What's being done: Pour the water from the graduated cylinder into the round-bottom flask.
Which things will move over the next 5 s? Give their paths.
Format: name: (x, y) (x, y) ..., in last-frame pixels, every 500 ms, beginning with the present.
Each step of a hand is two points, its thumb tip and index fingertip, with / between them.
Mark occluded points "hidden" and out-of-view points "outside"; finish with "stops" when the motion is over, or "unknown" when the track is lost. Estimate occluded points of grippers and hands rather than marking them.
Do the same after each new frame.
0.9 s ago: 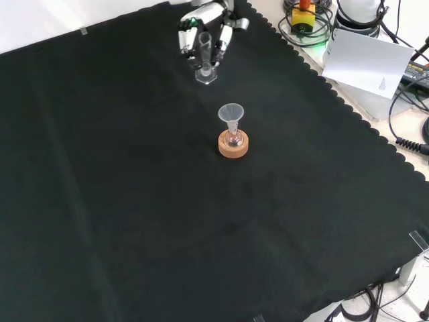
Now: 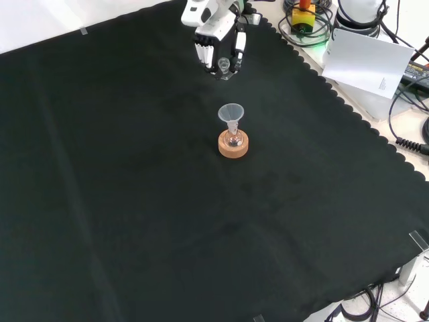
clear graduated cylinder: (224, 67) (223, 71) (225, 74) (228, 77) (229, 79) stops
white and black robot hand: (235, 70)/(214, 72) (234, 74)/(214, 79) (236, 76)/(216, 84) (238, 77)/(219, 87) (239, 77)/(220, 90) (239, 78)/(221, 91) (239, 78)/(222, 91) (239, 77)/(222, 91) (238, 76)/(221, 89) stops

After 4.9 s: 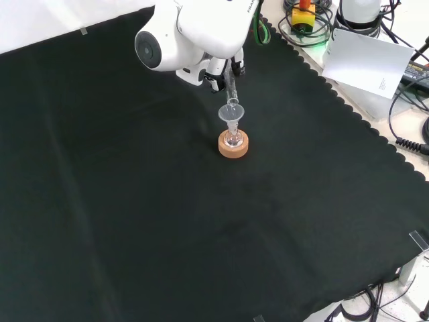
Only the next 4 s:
clear graduated cylinder: (230, 80) (229, 79) (229, 79) (228, 79) (228, 79) (227, 79) (225, 74) (223, 66) (215, 61)
white and black robot hand: (237, 74)/(221, 89) (237, 74)/(221, 88) (237, 73)/(221, 87) (236, 73)/(220, 87) (235, 73)/(220, 87) (235, 74)/(219, 87) (234, 69)/(216, 80) (233, 64)/(214, 74) (227, 64)/(206, 70)

